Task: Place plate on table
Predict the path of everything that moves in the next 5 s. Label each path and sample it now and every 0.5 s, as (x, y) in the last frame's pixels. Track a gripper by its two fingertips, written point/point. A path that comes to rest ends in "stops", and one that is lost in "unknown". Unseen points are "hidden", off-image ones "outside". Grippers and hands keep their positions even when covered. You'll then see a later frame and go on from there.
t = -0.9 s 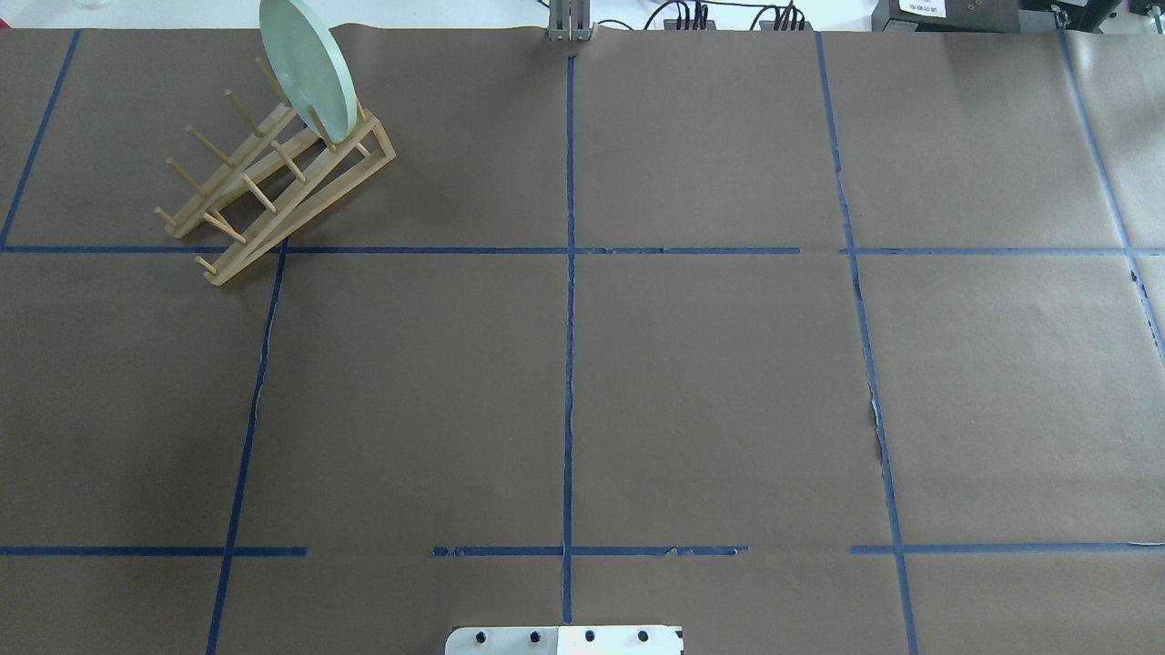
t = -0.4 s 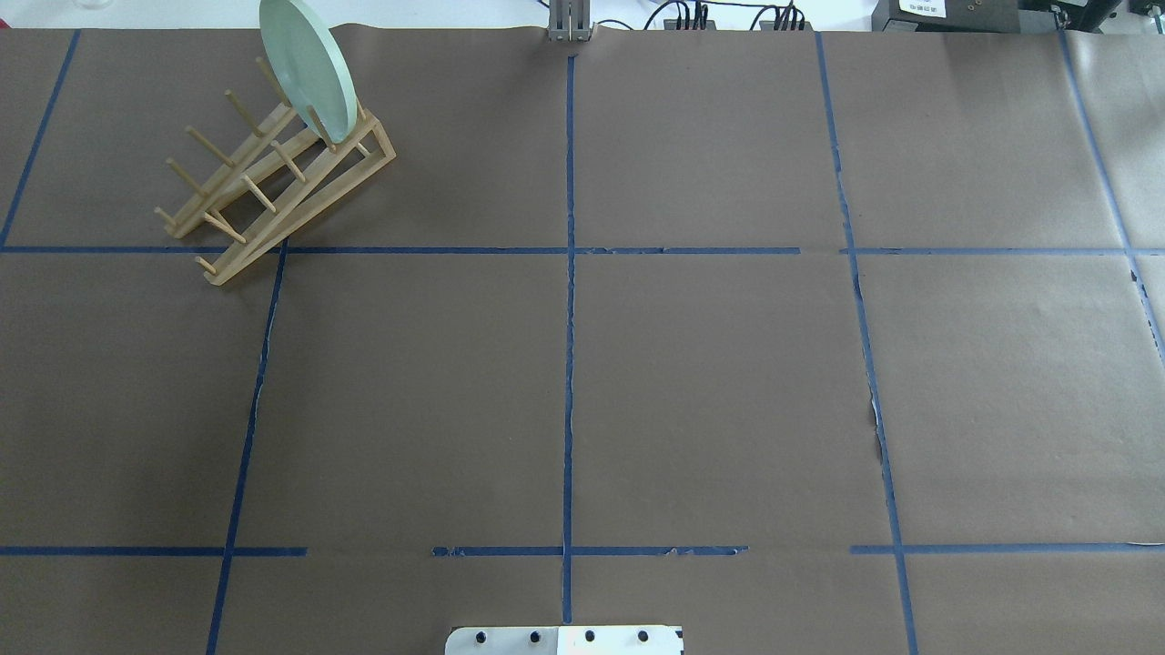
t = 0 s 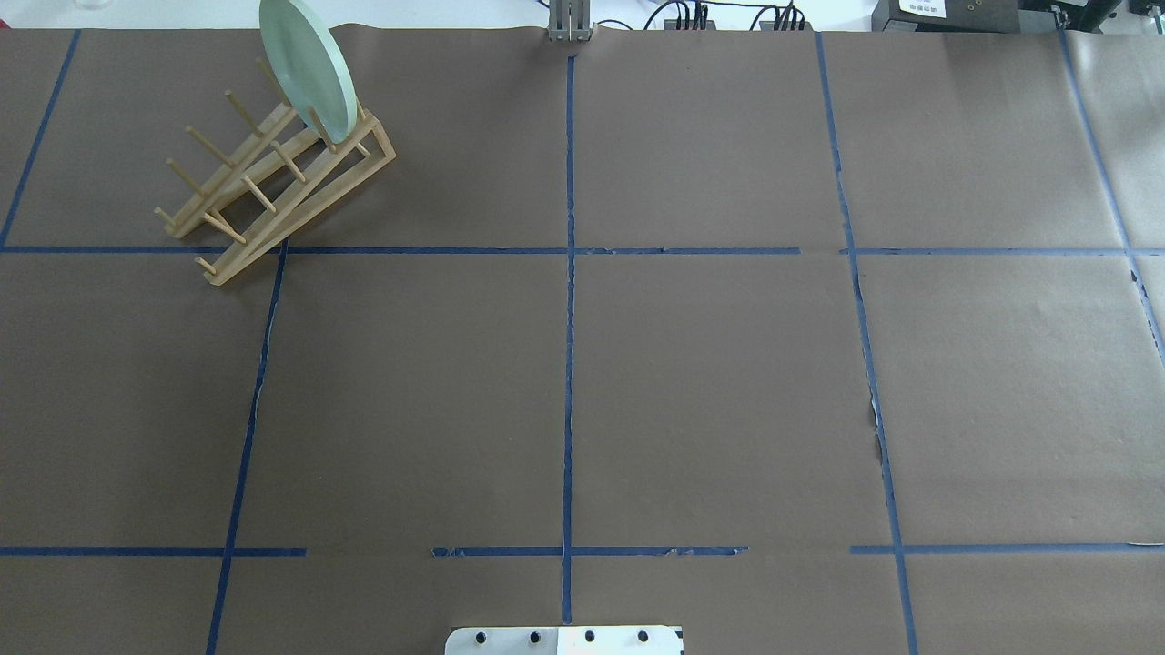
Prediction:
pale green plate: (308, 67) (308, 67) (308, 67) (308, 67) (308, 67) (308, 67) (308, 67) (308, 67) (324, 81) (363, 114) (401, 146)
black gripper: outside outside outside (229, 24)/(218, 0) (267, 40)/(257, 10) (295, 47)/(288, 16) (291, 32)/(290, 10) (286, 17)/(292, 5) (308, 21)/(318, 14) (365, 49)/(376, 42) (422, 76)/(434, 71)

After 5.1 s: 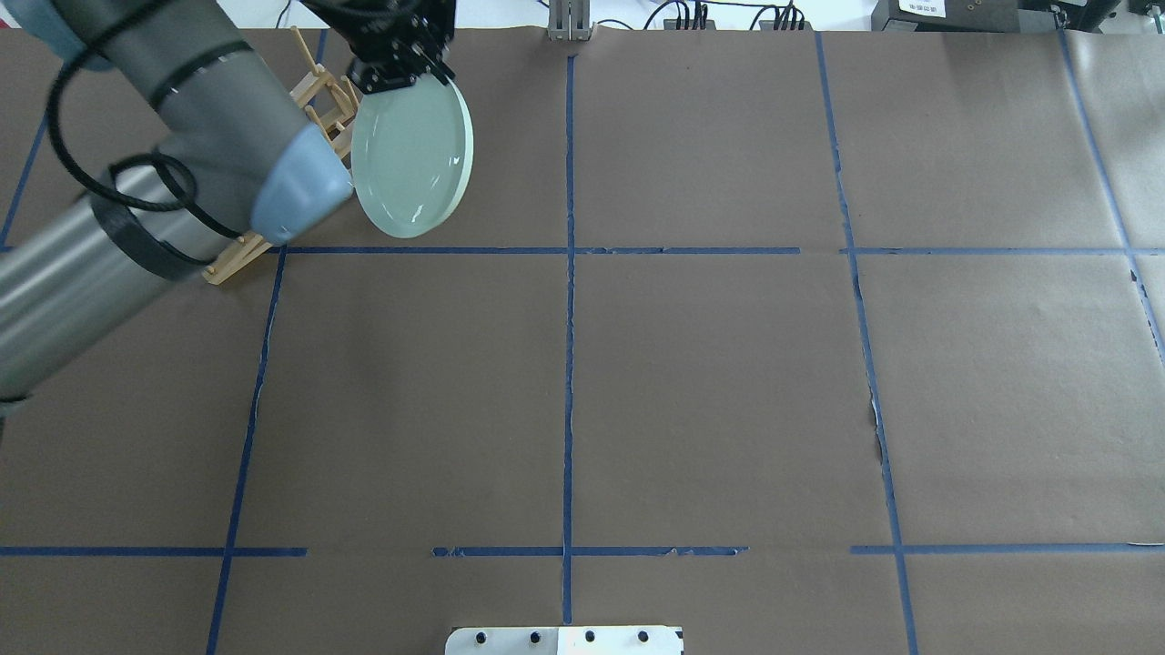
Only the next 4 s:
pale green plate: (411, 155) (411, 336) (401, 393) stops
black gripper: (437, 84)/(450, 78) (460, 296)/(456, 288) (456, 356)/(449, 346) (435, 325)/(420, 308) (326, 204)/(297, 183) (197, 124)/(164, 109) outside outside outside

